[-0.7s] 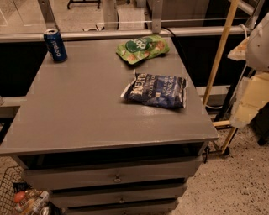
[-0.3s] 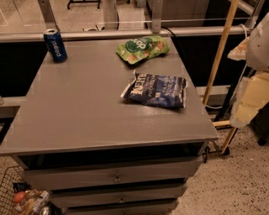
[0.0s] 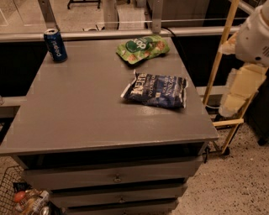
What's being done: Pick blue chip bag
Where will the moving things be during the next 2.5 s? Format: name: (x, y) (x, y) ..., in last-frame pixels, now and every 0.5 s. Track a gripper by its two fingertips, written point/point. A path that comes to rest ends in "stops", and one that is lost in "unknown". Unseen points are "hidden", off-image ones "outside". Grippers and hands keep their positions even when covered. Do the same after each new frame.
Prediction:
blue chip bag: (156, 90) (156, 90) (156, 90) (155, 90) (155, 90) (154, 85)
robot gripper: (225, 114)/(219, 50) (204, 103)/(201, 49) (190, 99)/(190, 55) (181, 98)/(183, 64) (174, 95)/(176, 76) (174, 82)/(174, 73)

